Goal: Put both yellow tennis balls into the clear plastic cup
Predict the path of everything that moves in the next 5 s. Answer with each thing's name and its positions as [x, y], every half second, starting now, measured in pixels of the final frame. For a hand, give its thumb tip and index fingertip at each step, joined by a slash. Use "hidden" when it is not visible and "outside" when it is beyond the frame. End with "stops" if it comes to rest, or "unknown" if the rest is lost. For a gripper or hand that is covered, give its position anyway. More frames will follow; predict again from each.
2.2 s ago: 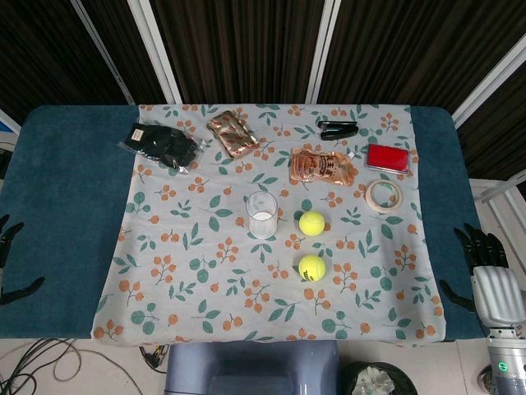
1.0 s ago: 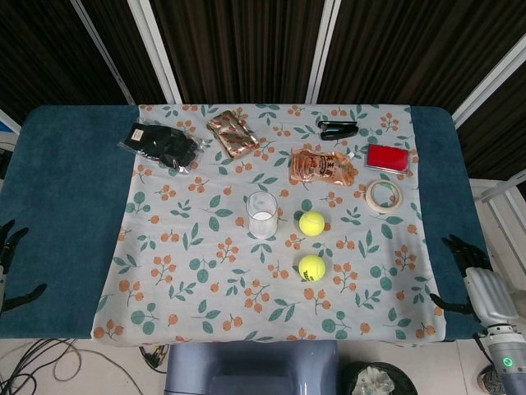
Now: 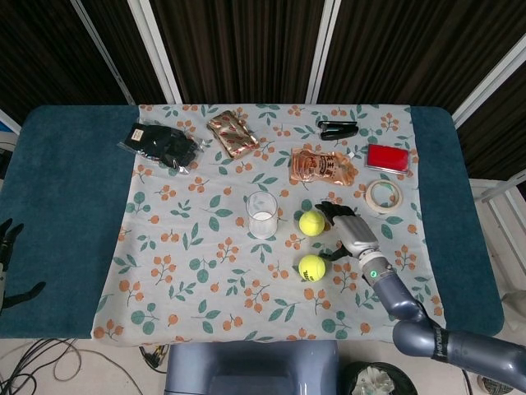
yellow tennis ball: [311, 223] [311, 223] [311, 223] [311, 223] [311, 223] [313, 217] [303, 199] [288, 180] [257, 193] [260, 207] [264, 223]
right robot hand: [320, 254]/[315, 206] [307, 244]/[303, 195] [306, 242]/[302, 197] [305, 241]/[302, 204] [305, 238]/[303, 209] [305, 229]/[305, 205] [294, 213]/[293, 187] [279, 196]/[278, 167] [248, 210]/[246, 180] [252, 219]/[247, 186] [263, 219]/[256, 168]

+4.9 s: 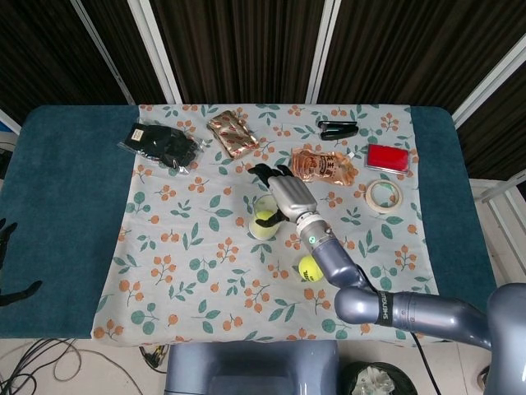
yellow tennis ball with black logo: [311, 267] [311, 267] [311, 267] [311, 267] [311, 267] [311, 266] [311, 263] [314, 237] [305, 195] [282, 191] [266, 206]
right robot hand: [256, 221]/[247, 171] [294, 208]/[289, 155] [334, 260]/[329, 209] [322, 288]/[316, 238] [312, 289]/[307, 241] [306, 283]/[301, 246] [303, 277]/[299, 251] [305, 250]/[302, 226] [295, 209]/[292, 183] [273, 205]/[269, 178] [258, 220]/[251, 179]

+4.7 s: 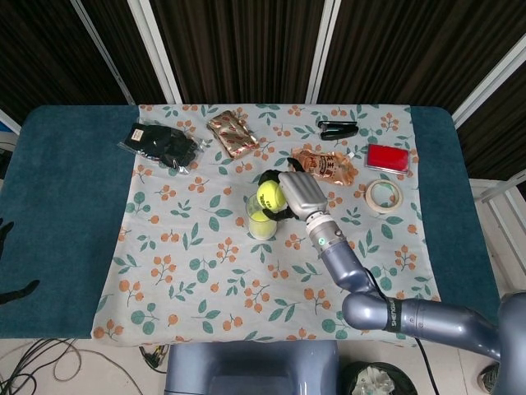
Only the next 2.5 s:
yellow tennis ball with black logo: [272, 196] [261, 212] stops
left robot hand: [39, 281]/[13, 222] [38, 281]/[12, 222] [37, 281]/[10, 222] [39, 281]/[14, 223] [45, 283]/[23, 224] [47, 285]/[25, 225]
right robot hand: [264, 211]/[259, 184] [255, 226]/[246, 175] [289, 218]/[282, 161] [344, 230]/[338, 171] [412, 268]/[408, 211] [437, 286]/[432, 231]

